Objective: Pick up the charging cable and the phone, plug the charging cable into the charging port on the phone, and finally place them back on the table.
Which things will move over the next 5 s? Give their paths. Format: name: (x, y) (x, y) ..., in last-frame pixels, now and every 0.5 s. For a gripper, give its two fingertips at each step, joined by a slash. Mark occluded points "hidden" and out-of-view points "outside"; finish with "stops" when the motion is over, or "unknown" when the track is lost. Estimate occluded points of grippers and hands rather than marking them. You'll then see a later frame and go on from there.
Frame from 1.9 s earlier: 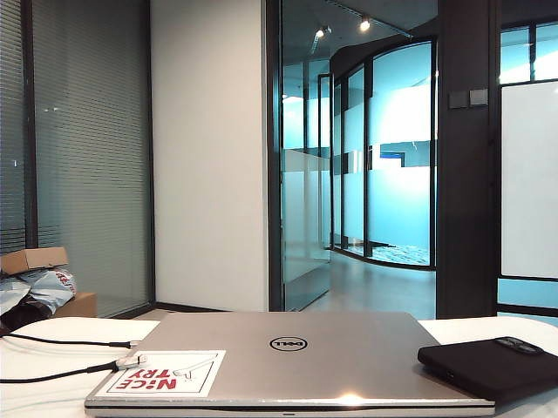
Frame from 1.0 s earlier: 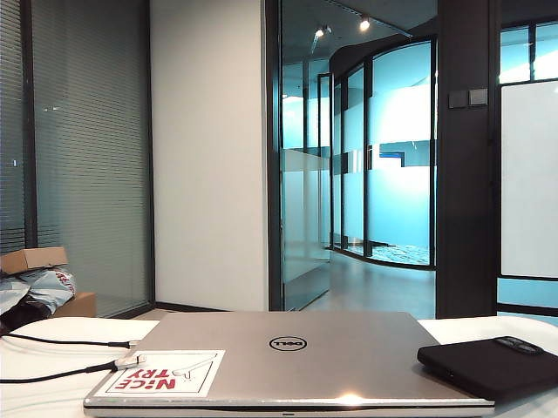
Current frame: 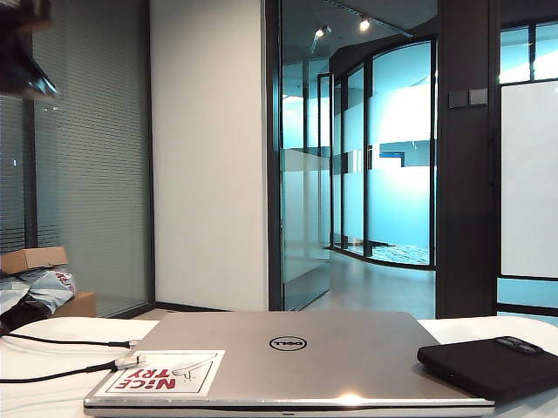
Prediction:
robot's left gripper: (56, 95)/(59, 95) (83, 194)/(86, 194) (88, 245)/(90, 247) (73, 259)/(86, 306) (68, 282)/(78, 333) (80, 315)/(92, 369) (84, 332)/(97, 388) (75, 372)/(78, 387) (68, 374)/(74, 404) (73, 368)/(79, 398) (83, 368)/(88, 399)

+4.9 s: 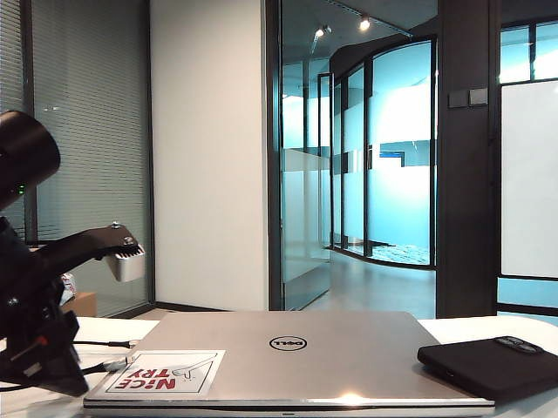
black charging cable with silver plug: (77, 374) (77, 374) (76, 370) (87, 314) (126, 235) (152, 213) stops
robot's left gripper: (78, 368)/(84, 398) (86, 367)/(89, 402) (89, 382)/(90, 386) (123, 310)/(124, 313) (204, 179)/(207, 179) (270, 137)/(273, 136) (264, 155)/(267, 154) (264, 154)/(268, 153) stops
robot's right gripper: outside outside outside outside outside (523, 44)/(524, 45) outside outside (544, 253)/outside (518, 300)/outside (505, 327)/outside

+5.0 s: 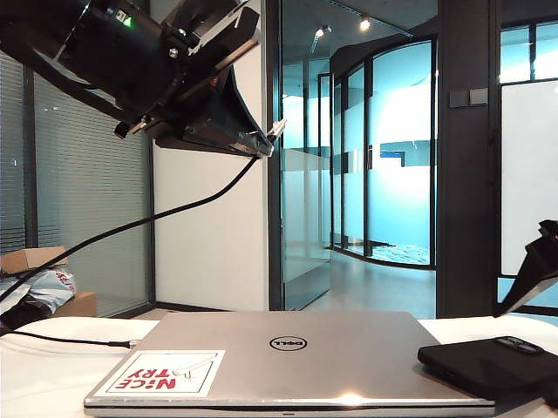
black charging cable with silver plug: (154, 217) (154, 217) (154, 217) (154, 217) (154, 217) (154, 217) (154, 217) (154, 217) (154, 223) (151, 255) (160, 318)
black smartphone: (495, 366) (493, 364) (495, 341) (498, 304) (515, 266) (553, 324) (554, 354) (554, 356) (551, 352) (510, 326) (400, 238)
robot's left gripper: (266, 150)/(269, 149) (266, 148)/(269, 147) (266, 148)/(269, 147) (266, 148)/(269, 147) (266, 148)/(269, 147) (266, 148)/(269, 147) (266, 148)/(269, 147) (266, 148)/(269, 147) (266, 149)/(269, 147) (248, 197)/(251, 195) (267, 248)/(271, 247)
robot's right gripper: (502, 326)/outside (491, 324)/(542, 411) (508, 351)/(542, 406) (517, 349)/(522, 358) (542, 247)/(550, 254) outside outside outside outside (518, 326)/(526, 329) (403, 233)/(407, 238)

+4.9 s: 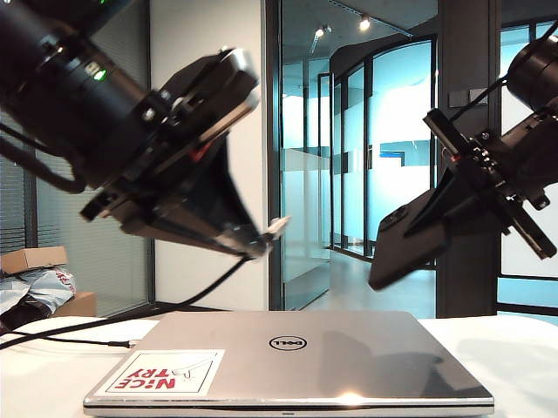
black charging cable with silver plug: (159, 312) (171, 355) (176, 381) (178, 380) (179, 372) (180, 359) (170, 348) stops
black smartphone: (408, 240) (354, 222) (332, 234) (325, 241) (325, 234) (338, 231) (338, 228) (334, 225) (332, 217) (325, 216) (321, 217)
robot's left gripper: (256, 253)/(260, 252) (284, 275)/(289, 273) (294, 325)/(298, 322) (295, 323)/(300, 321) (301, 312)/(306, 310) (314, 286)/(318, 284) (283, 281)/(287, 279) (288, 282)/(292, 280) (284, 288)/(289, 287) stops
robot's right gripper: (407, 239)/(412, 244) (358, 204)/(361, 209) (340, 237)/(344, 243) (333, 226)/(335, 233) (331, 227)/(334, 234) (335, 228)/(338, 234) (344, 221)/(346, 227) (343, 221)/(346, 227) (339, 210)/(341, 217) (337, 211)/(340, 217) (328, 212)/(330, 218)

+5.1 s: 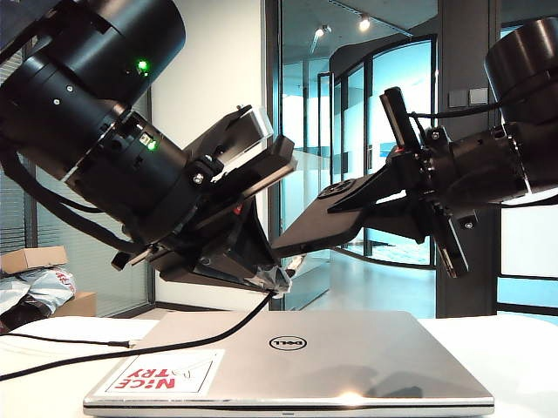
black charging cable with silver plug: (169, 348) (170, 348) (170, 350) (172, 354) (172, 356) (172, 362) (171, 347) (169, 340) (170, 341) (173, 349) (175, 362)
black smartphone: (321, 218) (323, 217) (319, 222) (319, 228) (317, 219) (316, 217) (320, 219) (320, 216) (322, 218) (324, 221) (327, 235)
robot's left gripper: (285, 290)/(289, 288) (287, 290)/(291, 289) (286, 291)/(291, 290) (287, 293)/(291, 291) (290, 286)/(294, 285) (287, 289)/(292, 288) (292, 285)/(296, 283) (293, 278)/(297, 277) (293, 283)/(297, 282) (294, 287)/(298, 286) (303, 266)/(306, 265)
robot's right gripper: (330, 212)/(332, 218) (330, 210)/(333, 217) (327, 218)/(330, 224) (324, 224)/(327, 230) (319, 216)/(322, 222) (315, 214)/(318, 221) (327, 220)/(329, 227) (328, 212)/(330, 218) (329, 214)/(331, 220) (327, 219)/(330, 225) (329, 233)/(332, 239)

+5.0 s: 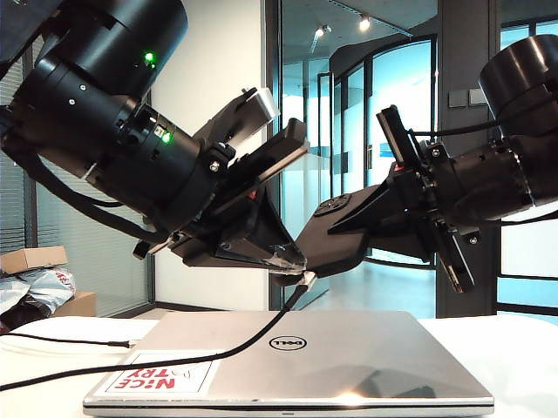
black charging cable with silver plug: (175, 362) (187, 333) (247, 345) (283, 400) (286, 415) stops
black smartphone: (327, 235) (374, 223) (463, 215) (517, 250) (532, 312) (533, 345) (531, 362) (530, 368) stops
robot's left gripper: (303, 266)/(306, 265) (292, 221)/(322, 204) (276, 83)/(279, 81) (255, 34)/(258, 31) (250, 42)/(253, 40) (251, 41)/(253, 39) (251, 41)/(254, 38) (244, 20)/(247, 18) (207, 45)/(210, 42) (189, 111)/(192, 110) (188, 144)/(191, 142)
robot's right gripper: (329, 233)/(332, 239) (376, 224)/(379, 229) (458, 213)/(463, 217) (535, 233)/(542, 237) (539, 311)/(545, 314) (545, 344)/(552, 347) (534, 299)/outside (555, 217)/(556, 217) (547, 120)/(548, 120) outside outside

